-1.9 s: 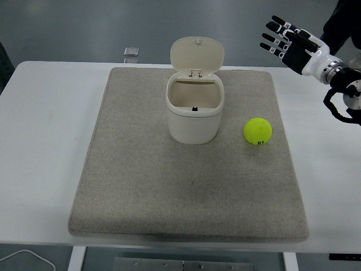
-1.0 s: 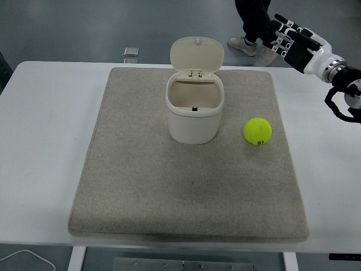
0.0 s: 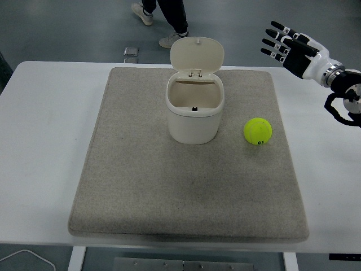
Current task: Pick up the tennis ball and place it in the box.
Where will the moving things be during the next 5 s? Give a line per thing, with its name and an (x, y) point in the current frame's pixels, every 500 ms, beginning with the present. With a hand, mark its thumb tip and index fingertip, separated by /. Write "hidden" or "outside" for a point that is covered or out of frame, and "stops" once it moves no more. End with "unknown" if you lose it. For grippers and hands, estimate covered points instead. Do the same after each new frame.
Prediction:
yellow tennis ball: (258, 131) (258, 131) (258, 131) (258, 131) (258, 131) (258, 131) (258, 131) (258, 131) (258, 131) (261, 132) (261, 124)
black and white robot hand: (267, 32)/(272, 23) (268, 37)/(273, 23) (270, 47)/(271, 22) (270, 76)/(264, 41) (265, 108)/(248, 71) (270, 123)/(248, 87) (268, 136)/(246, 103) (264, 143)/(242, 110) (261, 147)/(240, 118) (260, 146)/(244, 127) (260, 138)/(244, 119)

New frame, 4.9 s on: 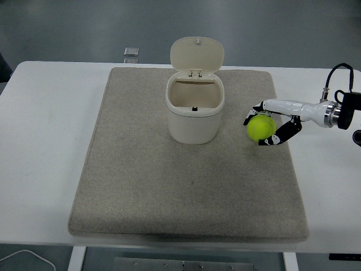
yellow tennis ball: (261, 128) (262, 103) (237, 91) (216, 85) (205, 83) (202, 92) (196, 102) stops
black and white robot hand: (259, 142)/(245, 124) (260, 117)/(243, 97) (234, 107)/(217, 86) (213, 102)/(196, 80) (202, 100)/(185, 77) (203, 101)/(184, 75) (216, 103)/(194, 71) (242, 96)/(223, 68) (267, 67)/(262, 45) (284, 43)/(283, 25) (289, 31)/(289, 19)

